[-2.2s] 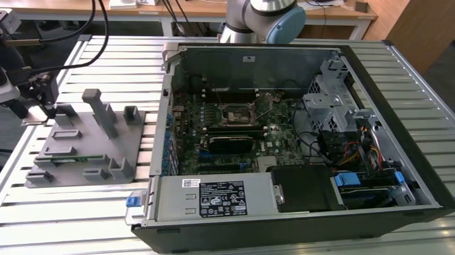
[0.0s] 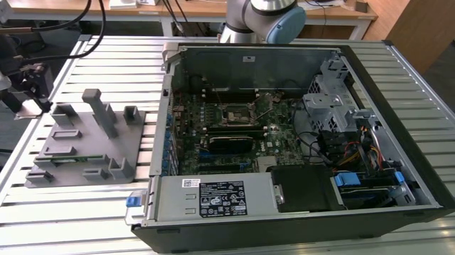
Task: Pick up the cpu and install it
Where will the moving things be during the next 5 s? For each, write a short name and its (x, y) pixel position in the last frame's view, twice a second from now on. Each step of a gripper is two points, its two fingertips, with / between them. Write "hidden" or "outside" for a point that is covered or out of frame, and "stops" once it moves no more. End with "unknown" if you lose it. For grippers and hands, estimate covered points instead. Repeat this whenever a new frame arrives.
silver square CPU: (30, 109) (29, 108) (28, 107) (27, 106) (26, 106) (25, 105) (24, 104) (23, 103) (22, 102) stops
gripper: (47, 114)/(21, 115) (46, 113)/(20, 114) (45, 112)/(20, 113) (44, 111)/(19, 112) (43, 111)/(18, 111) (43, 110)/(17, 110) (42, 109)/(16, 109) (41, 108)/(15, 108) (40, 107)/(14, 107) stops

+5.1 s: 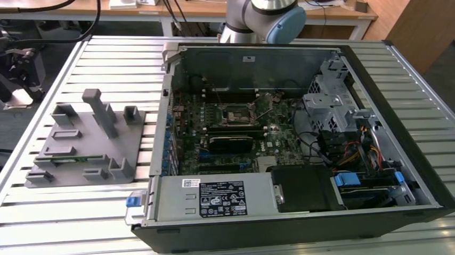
silver square CPU: (19, 99) (18, 98) (17, 97) (16, 97) (15, 96) (14, 95) (13, 94) (12, 93) (11, 92) stops
gripper: (38, 105)/(12, 105) (38, 104)/(11, 104) (37, 103)/(10, 103) (36, 102)/(9, 102) (35, 101)/(9, 101) (35, 100)/(8, 100) (34, 99)/(7, 99) (33, 98)/(6, 98) (32, 97)/(5, 97) stops

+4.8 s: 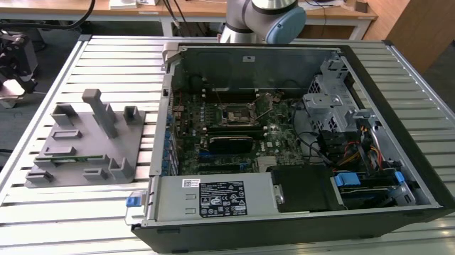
silver square CPU: (10, 90) (9, 89) (7, 87) (6, 86) (5, 85) (5, 84) (4, 83) (3, 82) (2, 80) (1, 78) (0, 77)
gripper: (31, 95)/(3, 96) (30, 94)/(2, 95) (29, 93)/(1, 93) (28, 92)/(0, 92) (28, 91)/outside (27, 90)/outside (26, 89)/outside (25, 88)/outside (24, 87)/outside (23, 85)/outside (21, 83)/outside

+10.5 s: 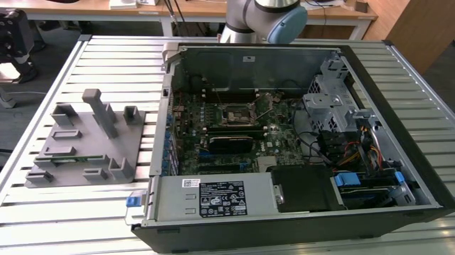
silver square CPU: (5, 73) (11, 73) (17, 74) (23, 74) (28, 74) (33, 74) (38, 74) (44, 74) (50, 74) (56, 74) (62, 74)
gripper: (28, 79)/outside (34, 80)/(3, 80) (39, 80)/(9, 80) (44, 80)/(14, 80) (49, 80)/(19, 80) (54, 80)/(24, 80) (59, 80)/(29, 80) (64, 80)/(35, 80) (70, 80)/(40, 80) (76, 80)/(47, 80) (82, 80)/(53, 80)

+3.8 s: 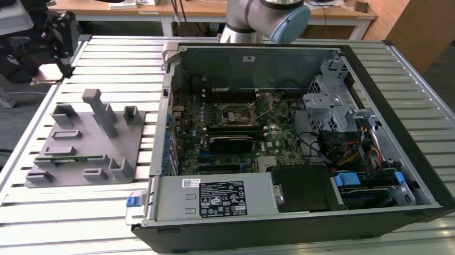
silver square CPU: (48, 74) (54, 74) (59, 74) (65, 74) (71, 74) (77, 74) (82, 74) (87, 74) (92, 74) (98, 74) (102, 74)
gripper: (68, 80)/(38, 80) (74, 80)/(44, 80) (80, 80)/(51, 80) (85, 80)/(56, 80) (90, 79)/(61, 80) (95, 79)/(66, 79) (100, 79)/(72, 79) (105, 79)/(76, 79) (110, 79)/(82, 79) (115, 79)/(87, 79) (120, 79)/(92, 79)

